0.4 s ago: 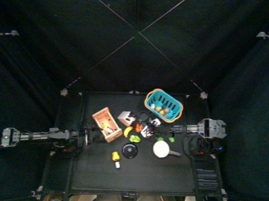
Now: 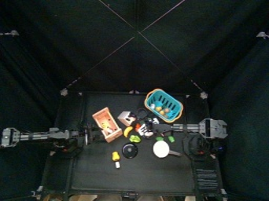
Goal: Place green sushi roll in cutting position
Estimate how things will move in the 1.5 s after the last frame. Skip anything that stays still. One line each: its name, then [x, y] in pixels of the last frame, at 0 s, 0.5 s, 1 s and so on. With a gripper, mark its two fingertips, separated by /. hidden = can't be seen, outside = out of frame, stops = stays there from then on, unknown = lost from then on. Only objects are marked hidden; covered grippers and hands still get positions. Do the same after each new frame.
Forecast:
white slotted spatula: [148, 127] [149, 142] [148, 154] [146, 156]
robot's right gripper: [139, 129]/[145, 125] [140, 143]/[147, 140] [140, 153]/[147, 152] [138, 155]/[145, 154]

